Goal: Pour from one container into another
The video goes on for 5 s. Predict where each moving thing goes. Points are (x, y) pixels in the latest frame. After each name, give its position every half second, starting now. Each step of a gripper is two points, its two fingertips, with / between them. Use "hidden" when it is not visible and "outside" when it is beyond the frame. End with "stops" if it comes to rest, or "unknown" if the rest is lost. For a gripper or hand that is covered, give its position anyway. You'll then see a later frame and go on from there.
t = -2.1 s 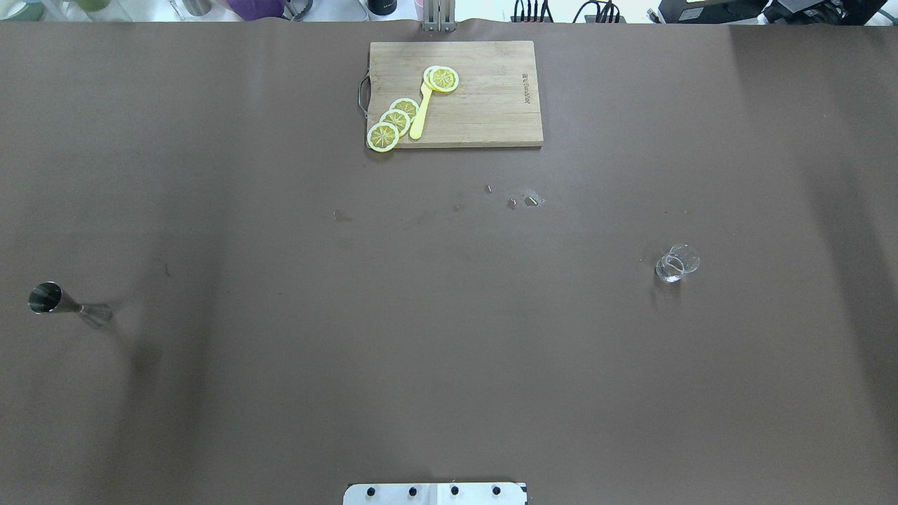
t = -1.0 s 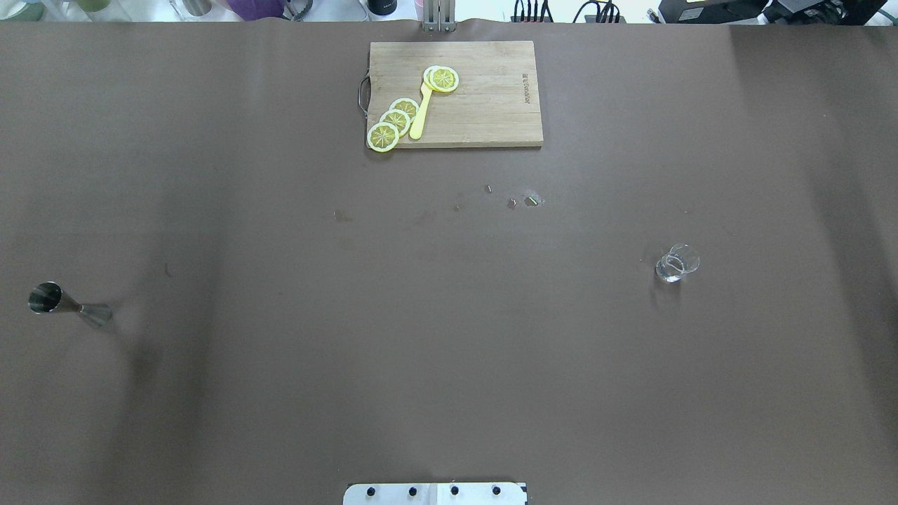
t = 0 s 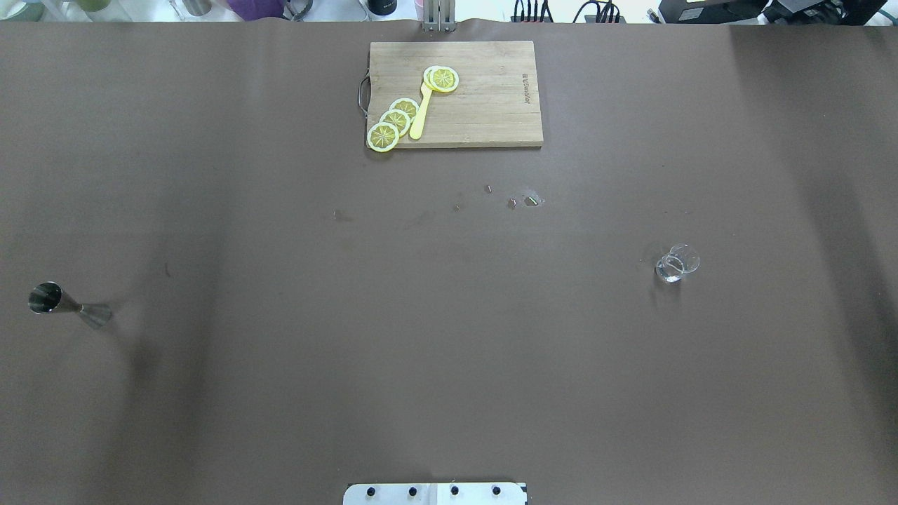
robot's right gripper: outside outside outside (848, 209)/(851, 163) (814, 233)/(811, 184) (793, 231)/(788, 183) (752, 239)/(746, 192) (732, 253)/(726, 204) (721, 266)/(712, 217) (710, 279)/(701, 230) (695, 282)/(686, 233)

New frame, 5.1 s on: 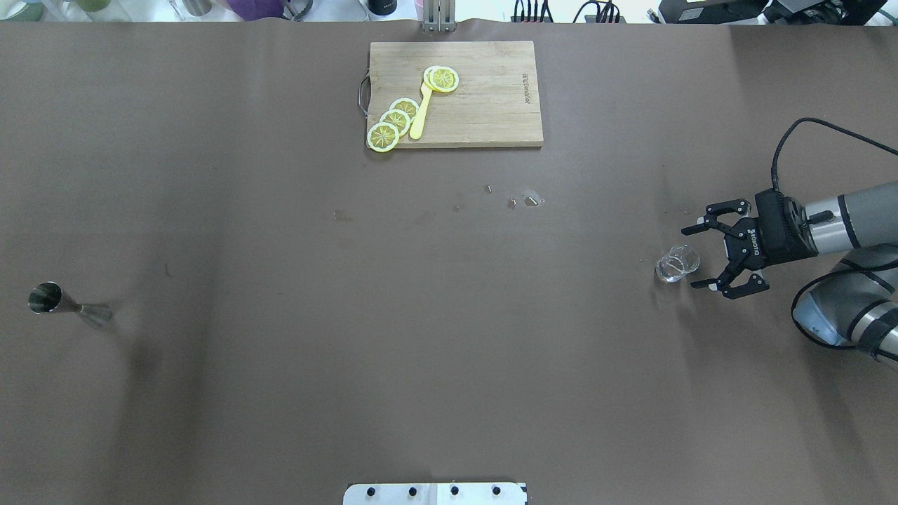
small clear glass cup: (678, 264) (678, 264) (678, 266) (679, 270) (687, 254) (699, 228) (711, 201) (720, 176) (719, 161) (715, 152) (709, 157)
robot's left gripper: outside outside outside outside outside outside outside outside/(1, 275) outside/(5, 289) outside/(8, 293) outside/(26, 326)
robot's right gripper: (693, 282)/(685, 234) (685, 292)/(675, 243) (682, 293)/(673, 249) (679, 291)/(671, 254) (676, 281)/(671, 255) (688, 261)/(685, 235) (705, 225)/(704, 198) (711, 193)/(710, 165) (711, 179)/(709, 150) (704, 172)/(702, 143) (699, 178)/(696, 149)

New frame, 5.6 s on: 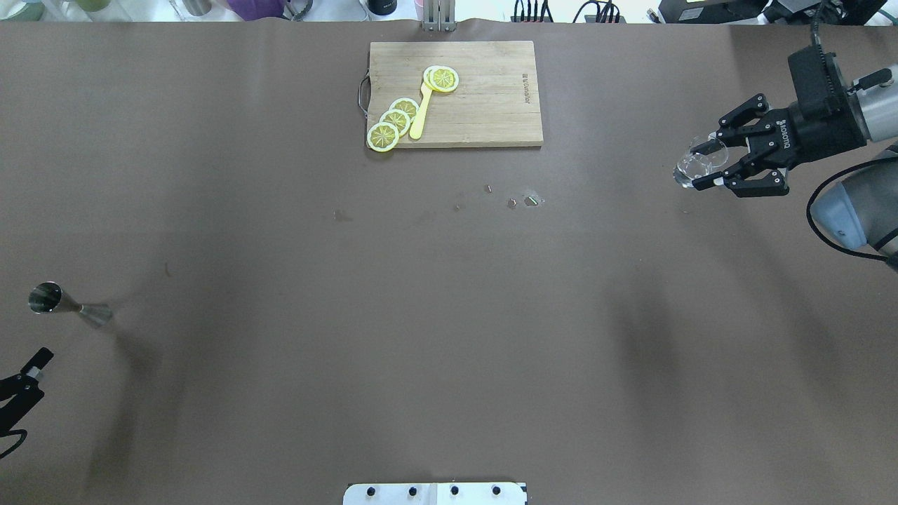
small clear glass cup: (702, 163) (711, 164) (727, 160) (731, 159) (736, 159) (740, 159) (741, 159) (740, 160) (736, 163) (737, 163) (747, 145)
steel double-cone jigger: (69, 304) (69, 304) (69, 304) (69, 304) (69, 304) (69, 304) (68, 304) (72, 302) (101, 296) (182, 277) (260, 242)
robot's left gripper: outside/(55, 351) (8, 337)/(66, 356) (32, 346)/(88, 361) (31, 332)/(87, 343) (39, 319)/(93, 325) (55, 307)/(104, 309) (68, 299)/(100, 298) (80, 296)/(92, 296) (108, 290)/(121, 290) (188, 273)/(201, 274) (265, 242)/(279, 243)
robot's right gripper: (694, 183)/(691, 155) (707, 184)/(702, 156) (719, 181)/(714, 153) (725, 179)/(720, 151) (731, 177)/(725, 149) (733, 180)/(727, 151) (734, 181)/(728, 153) (734, 181)/(728, 153) (728, 184)/(722, 157) (731, 184)/(725, 157) (744, 172)/(736, 145)

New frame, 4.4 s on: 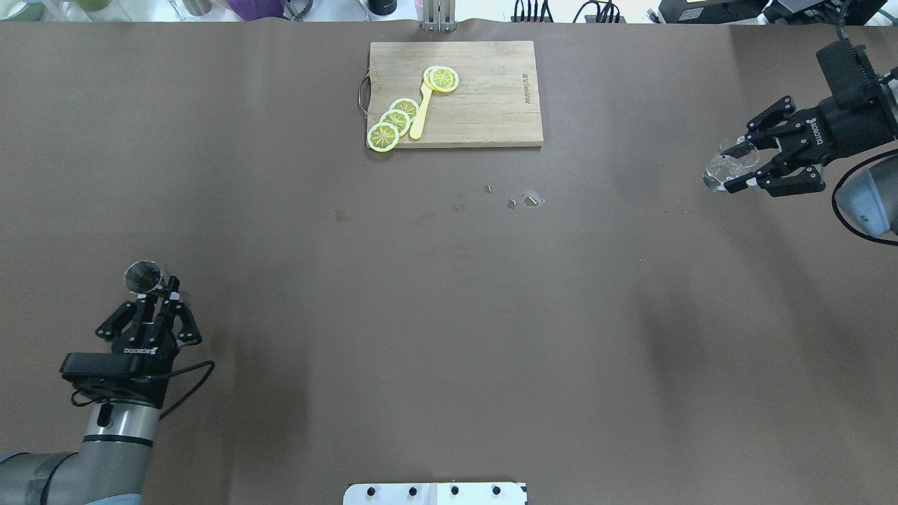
small clear glass cup: (732, 166) (746, 153) (748, 126) (723, 107) (697, 89) (675, 74) (671, 75) (676, 65) (662, 50) (638, 39) (596, 48)
steel double-cone jigger: (157, 286) (239, 254) (310, 212) (353, 170) (396, 129) (434, 99) (444, 111) (442, 130) (448, 140) (457, 144) (458, 143)
robot's left gripper: (162, 281)/(175, 282) (242, 252)/(255, 253) (311, 211)/(325, 213) (382, 155)/(395, 158) (408, 120)/(420, 123) (428, 105)/(441, 110) (438, 116)/(450, 122) (431, 133)/(443, 139) (447, 147)/(459, 154) (456, 146)/(468, 153) (457, 146)/(469, 153)
robot's right gripper: (724, 187)/(718, 161) (740, 177)/(733, 150) (742, 150)/(735, 121) (710, 105)/(707, 74) (678, 95)/(677, 64) (665, 99)/(666, 69) (662, 103)/(661, 71) (673, 94)/(670, 61) (675, 82)/(668, 49) (637, 69)/(629, 37) (587, 81)/(578, 49)

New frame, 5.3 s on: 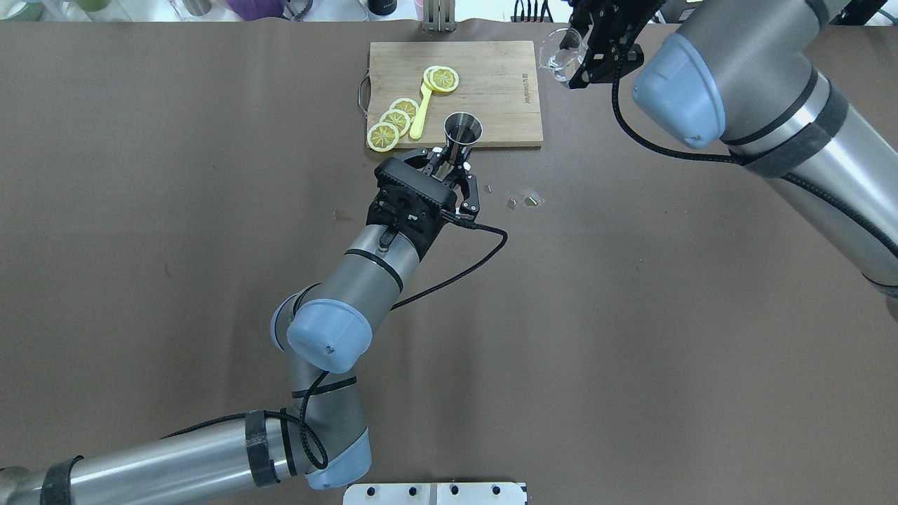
small clear glass cup: (564, 56) (530, 73) (512, 84) (502, 108) hidden hidden hidden hidden hidden hidden hidden
robot's right gripper: (567, 90)/(557, 57) (546, 104)/(536, 71) (525, 114)/(515, 82) (519, 126)/(509, 94) (519, 132)/(509, 101) (517, 127)/(508, 96) (522, 119)/(511, 88) (512, 116)/(501, 87) (506, 115)/(494, 86) (503, 115)/(491, 87) (490, 119)/(477, 91)

